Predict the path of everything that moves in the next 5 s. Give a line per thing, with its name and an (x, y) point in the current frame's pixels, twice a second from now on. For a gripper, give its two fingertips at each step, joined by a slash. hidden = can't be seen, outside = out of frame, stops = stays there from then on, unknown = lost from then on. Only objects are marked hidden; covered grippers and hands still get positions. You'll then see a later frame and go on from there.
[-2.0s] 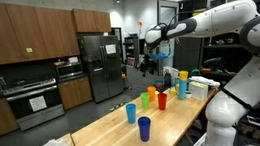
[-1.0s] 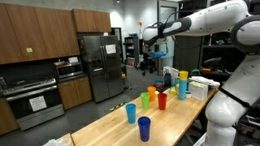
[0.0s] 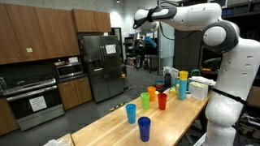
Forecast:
gripper: (141, 66)/(135, 64) (140, 67)/(135, 65) (138, 71)/(130, 70) (144, 77)/(135, 76) (156, 83)/(148, 83) (159, 85)/(151, 85) (159, 85)/(151, 85) (159, 85)/(151, 85) (159, 85)/(151, 85) (159, 85)/(150, 85) (147, 81)/(139, 81)

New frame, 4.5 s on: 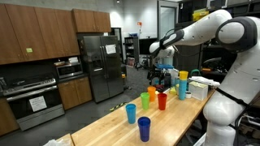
gripper: (159, 85)/(150, 85) (148, 82)/(140, 81) (138, 82)/(130, 81) (139, 79)/(131, 78) (145, 75)/(138, 76) (151, 77)/(144, 77) (153, 80)/(146, 81) (154, 81)/(147, 82) stops

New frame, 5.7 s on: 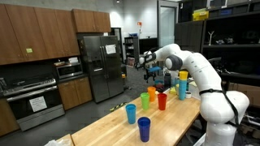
orange plastic cup: (152, 94) (152, 94) (152, 94) (152, 94) (152, 94) (152, 94) (152, 94) (152, 94) (152, 93) (151, 91) (151, 86)
gripper: (154, 81)/(148, 83) (155, 83)/(149, 85) (154, 83)/(148, 85) (156, 82)/(150, 84) (158, 84)/(152, 86) (159, 85)/(153, 87) (160, 87)/(154, 89) (158, 89)/(156, 90) (156, 87)/(156, 87) (155, 84)/(154, 84) (155, 80)/(154, 80)

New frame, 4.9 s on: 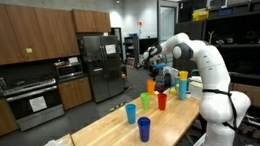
orange plastic cup: (151, 87) (151, 84) (150, 82) (150, 84) (149, 85) (148, 87) (147, 88) (146, 88) (145, 87) (145, 88) (145, 94)
gripper: (154, 81)/(154, 81) (155, 77)/(154, 77) (154, 76)/(154, 76) (153, 77)/(153, 77) (153, 79)/(152, 79) (152, 80)/(151, 80) (150, 80)/(150, 80) (150, 80)/(149, 81) (148, 80)/(148, 80) stops

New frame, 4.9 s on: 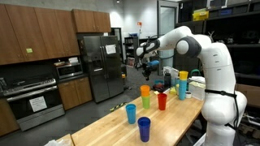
gripper: (148, 80)/(147, 81) (149, 80)/(147, 81) (149, 80)/(147, 81) (153, 79)/(149, 81) (158, 79)/(154, 81) (162, 83)/(158, 85) (168, 84)/(164, 86) (172, 86)/(168, 88) (172, 87)/(168, 90) (172, 89)/(168, 91) (170, 91)/(166, 93)

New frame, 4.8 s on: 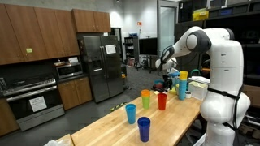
gripper: (171, 90)/(167, 93) (169, 91)/(165, 94) (168, 92)/(164, 94) (166, 93)/(162, 96) (165, 95)/(162, 97) (162, 93)/(161, 94) (159, 89)/(159, 89) (161, 91)/(160, 92) (162, 90)/(160, 92) (164, 91)/(161, 93) (165, 93)/(162, 95)

